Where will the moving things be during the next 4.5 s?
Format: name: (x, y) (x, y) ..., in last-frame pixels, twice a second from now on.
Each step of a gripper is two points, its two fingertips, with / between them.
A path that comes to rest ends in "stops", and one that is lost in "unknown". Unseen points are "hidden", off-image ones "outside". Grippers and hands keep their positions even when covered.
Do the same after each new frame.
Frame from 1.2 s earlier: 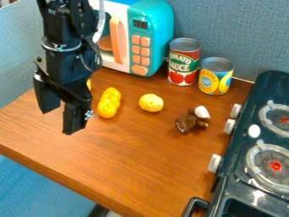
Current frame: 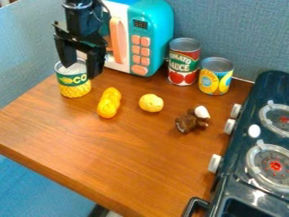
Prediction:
yellow and green corn can: (73, 78) (73, 78) (73, 78) (73, 78) (72, 79) (71, 80) (66, 91) (48, 112) (30, 128) (28, 128)
black robot gripper: (69, 65)/(94, 77) (63, 46)/(86, 55) (61, 51)/(84, 58) (56, 56)/(79, 64) (48, 61)/(72, 69) (41, 66)/(64, 75) (33, 76)/(57, 86) (15, 91)/(37, 105) (0, 99)/(22, 115) (19, 78)/(45, 93)

